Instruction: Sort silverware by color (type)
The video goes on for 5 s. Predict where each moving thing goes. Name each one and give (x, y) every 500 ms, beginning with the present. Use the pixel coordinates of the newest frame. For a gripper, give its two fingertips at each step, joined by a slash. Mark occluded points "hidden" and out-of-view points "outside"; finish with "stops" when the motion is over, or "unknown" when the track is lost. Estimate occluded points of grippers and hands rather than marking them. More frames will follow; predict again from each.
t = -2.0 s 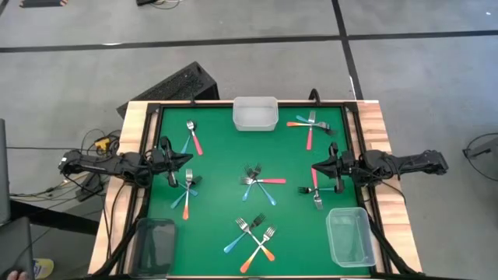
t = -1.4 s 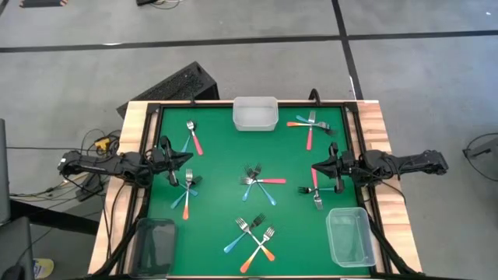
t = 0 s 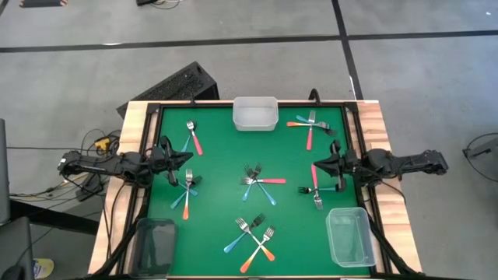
robot's left gripper: (193, 154)/(193, 154) (192, 152)/(192, 152) (188, 141)/(189, 144) (195, 148)/(196, 155) (191, 134)/(195, 140) (187, 127)/(192, 132) (191, 130)/(194, 136) (195, 136)/(198, 141) (195, 136)/(198, 141) (193, 133)/(196, 139) (191, 131)/(195, 136)
robot's right gripper: (315, 164)/(315, 162) (316, 150)/(316, 148) (310, 143)/(310, 142) (304, 145)/(305, 144) (315, 126)/(320, 121) (304, 123)/(308, 118) (301, 123)/(305, 118) (303, 123)/(306, 118) (301, 125)/(305, 120) (303, 126)/(305, 120) (302, 130)/(304, 125)

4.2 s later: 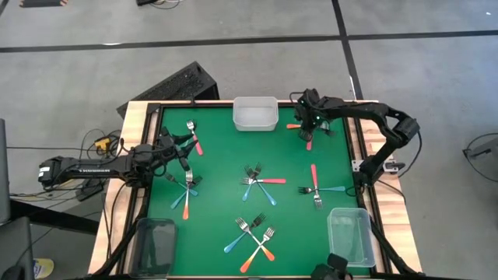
orange-handled fork: (307, 125) (307, 125) (308, 128) (308, 128) (308, 128) (308, 128) (308, 126) (311, 133) (316, 173) (329, 211) (336, 232)
robot's right gripper: (302, 128)/(305, 123) (304, 128)/(306, 122) (302, 128)/(303, 127) (301, 129)/(304, 124) (302, 127)/(303, 125) (304, 129)/(306, 126) (306, 127)/(306, 127) (307, 130)/(307, 130) (312, 174)/(312, 174) (331, 213)/(331, 213) (334, 233)/(336, 232)

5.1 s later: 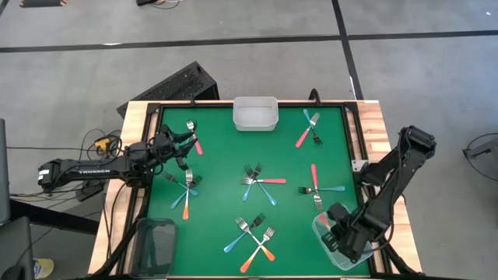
robot's left gripper: (194, 134)/(197, 139) (194, 133)/(197, 139) (194, 133)/(197, 138) (193, 131)/(196, 136) (194, 135)/(198, 140) (194, 139)/(197, 144) (194, 142)/(197, 147) (196, 148)/(199, 152) (203, 159)/(203, 165) (203, 163)/(203, 170) (206, 173)/(205, 180)
robot's right gripper: (333, 234)/(337, 231) (304, 225)/(307, 222) (314, 221)/(314, 221) (299, 179)/(302, 176) (288, 139)/(295, 135) (298, 129)/(304, 126) (278, 149)/(283, 145) (270, 196)/(273, 190) (278, 200)/(282, 194) (295, 192)/(300, 187) (283, 206)/(287, 200)

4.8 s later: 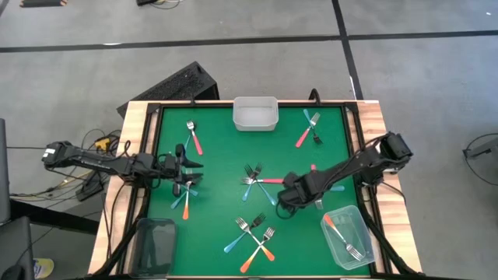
blue-handled fork: (321, 189) (317, 190) (313, 191) (308, 192) (306, 194) (303, 195) (291, 166) (278, 137) (265, 108) (259, 111) (254, 112)
robot's right gripper: (295, 197)/(300, 192) (280, 214)/(285, 209) (290, 209)/(296, 202) (294, 202)/(296, 194) (301, 203)/(303, 196) (293, 191)/(294, 190) (268, 149)/(268, 149) (248, 109)/(248, 109) (254, 106)/(255, 102) (254, 109)/(257, 102) (265, 143)/(268, 137)

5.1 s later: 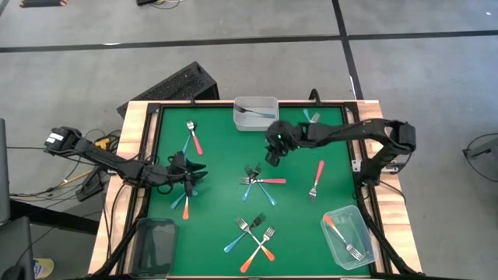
pink-handled fork: (317, 180) (317, 180) (317, 180) (317, 180) (317, 180) (317, 180) (317, 180) (314, 175) (288, 166) (264, 163) (256, 169)
robot's left gripper: (206, 167)/(208, 173) (212, 170)/(213, 176) (215, 149)/(217, 155) (193, 104)/(198, 110) (198, 84)/(203, 89) (207, 86)/(211, 90) (210, 112)/(213, 118) (219, 133)/(221, 139) (230, 149)/(232, 157) (243, 153)/(243, 165) (250, 153)/(251, 164)
robot's right gripper: (265, 149)/(268, 143) (259, 170)/(262, 164) (274, 160)/(278, 154) (293, 138)/(297, 136) (309, 144)/(319, 142) (308, 172)/(318, 170) (313, 181)/(322, 177) (314, 177)/(316, 176) (276, 159)/(278, 157) (257, 160)/(258, 157) (253, 168)/(253, 165)

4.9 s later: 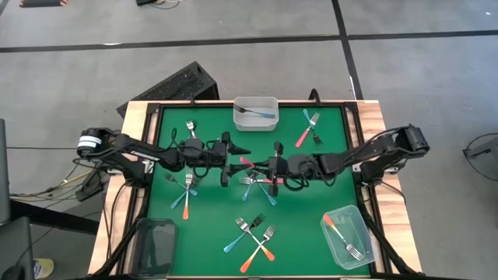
pink-handled fork: (259, 170) (246, 169) (232, 168) (196, 172) (169, 214) (163, 235) (163, 245) (161, 249) stops
robot's left gripper: (250, 153)/(251, 164) (251, 156)/(250, 160) (244, 158)/(244, 160) (196, 169)/(197, 172) (171, 207)/(171, 210) (162, 226)/(164, 230) (172, 203)/(176, 209) (194, 186)/(197, 192) (209, 184)/(211, 190) (216, 167)/(219, 173) (217, 168)/(219, 174)
robot's right gripper: (252, 169)/(253, 166) (252, 166)/(253, 164) (252, 165)/(256, 156) (255, 162)/(260, 153) (255, 160)/(260, 153) (255, 160)/(260, 152) (255, 161)/(260, 153) (254, 175)/(256, 167) (268, 179)/(272, 172) (279, 190)/(282, 182) (275, 223)/(277, 217)

